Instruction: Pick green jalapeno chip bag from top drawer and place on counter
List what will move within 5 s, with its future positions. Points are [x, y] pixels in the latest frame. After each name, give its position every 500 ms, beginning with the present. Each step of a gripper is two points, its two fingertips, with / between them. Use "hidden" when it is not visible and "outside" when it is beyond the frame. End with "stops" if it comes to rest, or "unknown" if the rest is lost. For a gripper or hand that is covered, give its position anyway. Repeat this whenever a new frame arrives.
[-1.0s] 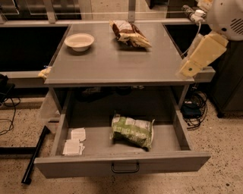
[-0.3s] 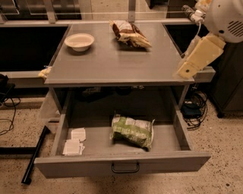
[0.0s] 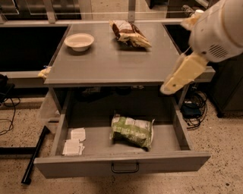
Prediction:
robot gripper: [164, 91]/[182, 23] [147, 110]/[163, 52] [140, 117]/[155, 65] [141, 119]/[151, 81] [141, 121]/[147, 94] [139, 131]/[144, 102] [136, 139]/[142, 109] [132, 144]/[139, 113] [129, 147]/[135, 114] [130, 145]/[136, 116] [134, 139]/[139, 118]

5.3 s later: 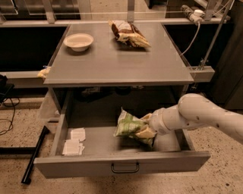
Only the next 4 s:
green jalapeno chip bag: [136, 128] [142, 118] [150, 102] [150, 76] [146, 72] [140, 62] [138, 58] [137, 58] [135, 67]
robot gripper: [137, 135]/[140, 120] [144, 125]/[148, 109] [152, 109]/[156, 92] [152, 84]/[157, 66] [147, 79]/[153, 61] [141, 70]/[146, 53] [139, 64]/[144, 48] [138, 65]/[143, 48] [137, 69]/[139, 50]

